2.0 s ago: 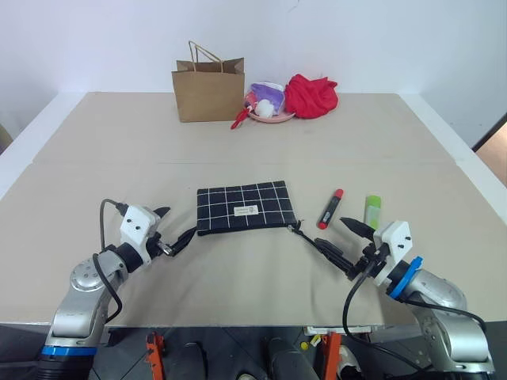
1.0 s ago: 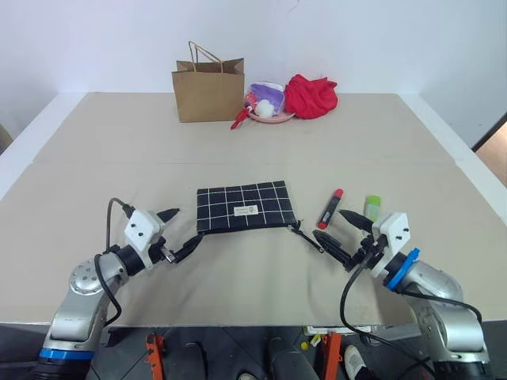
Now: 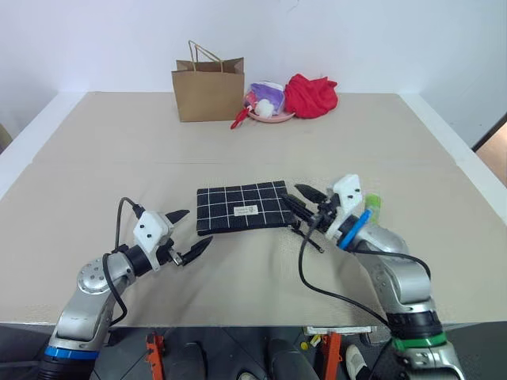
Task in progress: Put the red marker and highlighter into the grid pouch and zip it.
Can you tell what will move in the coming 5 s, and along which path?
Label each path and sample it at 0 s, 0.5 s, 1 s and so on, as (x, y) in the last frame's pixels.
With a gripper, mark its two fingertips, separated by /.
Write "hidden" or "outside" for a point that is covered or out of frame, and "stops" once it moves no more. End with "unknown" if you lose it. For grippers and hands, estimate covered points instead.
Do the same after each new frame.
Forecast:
black grid-pattern zipper pouch: (245, 207) (245, 208) (246, 208) (247, 207) (248, 207) (249, 205) (250, 210) (256, 217) (242, 199) (250, 196) (250, 196)
left gripper: (190, 211)/(213, 236) (187, 211)/(207, 239) (184, 211)/(200, 242) (194, 203)/(205, 237) (206, 195)/(212, 229) (215, 211)/(215, 220) (218, 222)/(217, 226) (224, 233)/(224, 235) (217, 216)/(218, 219) (219, 212)/(221, 215) (220, 209)/(222, 212)
right gripper: (281, 195)/(295, 184) (278, 202)/(287, 195) (275, 209)/(279, 206) (275, 209)/(279, 206) (276, 210)/(280, 207) (275, 211)/(279, 208) (275, 207)/(279, 204) (272, 199)/(276, 196) (283, 196)/(303, 183) (284, 208)/(307, 196) (296, 209)/(299, 207)

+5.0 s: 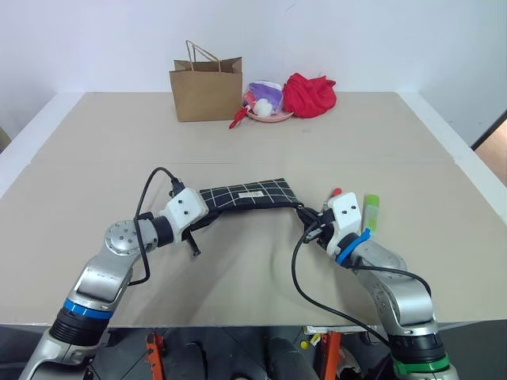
black grid-pattern zipper pouch: (250, 196) (246, 194) (251, 196) (252, 196) (251, 196) (250, 197) (251, 197) (249, 198) (253, 206) stops
left gripper: (220, 209)/(222, 212) (224, 211)/(226, 215) (225, 213)/(227, 216) (226, 214)/(227, 218) (225, 218)/(226, 221) (224, 221)/(225, 225) (225, 223)/(226, 227) (225, 223)/(226, 227) (226, 216)/(232, 230) (214, 209)/(226, 244) (202, 207)/(211, 245)
right gripper: (296, 209)/(299, 207) (287, 206)/(290, 203) (290, 214)/(297, 207) (292, 214)/(298, 207) (291, 211)/(296, 206) (290, 209)/(293, 205) (291, 208)/(294, 204) (282, 211)/(286, 207) (277, 221)/(296, 201) (279, 214)/(301, 194) (285, 200)/(294, 194)

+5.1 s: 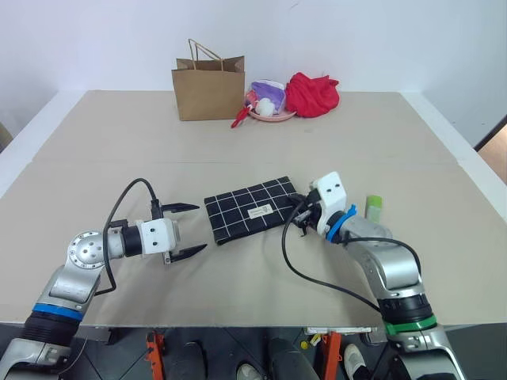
black grid-pattern zipper pouch: (255, 209) (254, 210) (255, 210) (257, 207) (259, 206) (259, 207) (259, 214) (257, 218) stops
left gripper: (200, 207)/(208, 245) (207, 210)/(208, 248) (217, 207)/(218, 242) (229, 205)/(225, 238) (228, 215)/(227, 236) (231, 231)/(231, 235) (233, 235)/(232, 238) (236, 242)/(236, 249) (229, 240)/(232, 261) (226, 228)/(224, 260) (242, 228)/(239, 253)
right gripper: (287, 197)/(292, 194) (284, 207)/(288, 203) (285, 206)/(289, 203) (287, 207)/(291, 203) (287, 207)/(291, 204) (288, 206)/(292, 203) (291, 201)/(295, 198) (290, 209)/(294, 206) (289, 215)/(293, 211) stops

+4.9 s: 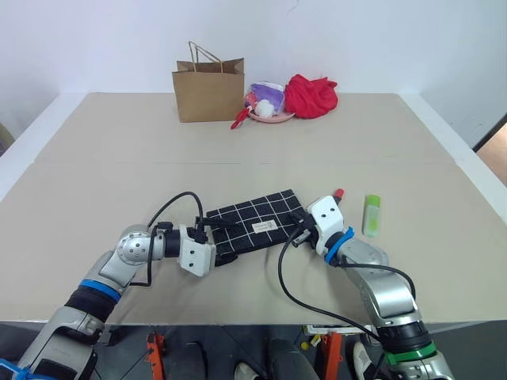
black grid-pattern zipper pouch: (257, 222) (259, 218) (253, 215) (261, 206) (259, 203) (260, 203) (262, 204) (264, 203) stops
left gripper: (241, 226)/(238, 256) (247, 235)/(246, 239) (246, 231)/(245, 234) (242, 217)/(242, 221) (241, 215)/(241, 219) (242, 215)/(242, 219) (244, 215)/(244, 219) (247, 213)/(247, 217) stops
right gripper: (289, 215)/(293, 211) (290, 215)/(294, 212) (284, 203)/(299, 190) (298, 222)/(325, 206) (296, 217)/(315, 206) (292, 216)/(309, 208) (297, 212)/(304, 208) (287, 212)/(291, 209) (291, 212)/(301, 207) (304, 212)/(324, 205) (317, 212)/(347, 204)

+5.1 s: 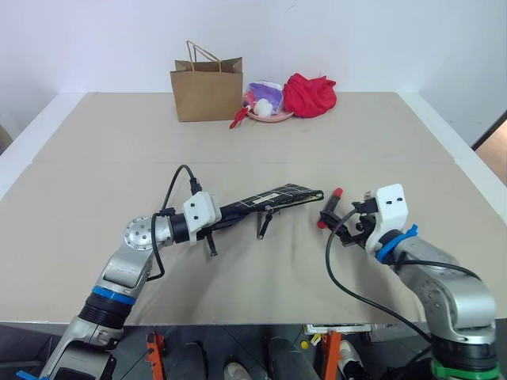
red-capped marker: (330, 208) (333, 206) (337, 202) (345, 192) (330, 199) (318, 206) (316, 213) (315, 211) (312, 206) (307, 207) (302, 201)
right gripper: (320, 212)/(352, 203) (325, 211)/(348, 205) (333, 211)/(347, 207) (348, 208)/(355, 204) (338, 217)/(347, 209) (329, 225)/(340, 214) (327, 230)/(337, 219) (326, 229)/(336, 218) (321, 222)/(332, 210) (316, 220)/(326, 209) (330, 221)/(348, 214)

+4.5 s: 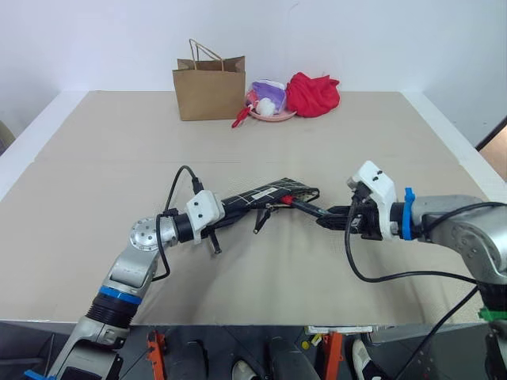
red-capped marker: (307, 207) (302, 201) (298, 196) (295, 191) stops
green highlighter: hidden hidden hidden (373, 215) (365, 204) (345, 176) (331, 188) (317, 199) (306, 208) (302, 202) (288, 195)
right gripper: (316, 220)/(326, 209) (330, 221)/(348, 214) (344, 221)/(371, 218) (356, 222)/(386, 222) (361, 216)/(377, 214) (347, 193)/(361, 180) (337, 204)/(350, 191) (327, 214)/(338, 202) (317, 221)/(327, 209) (309, 213)/(322, 200) (310, 209)/(327, 192)

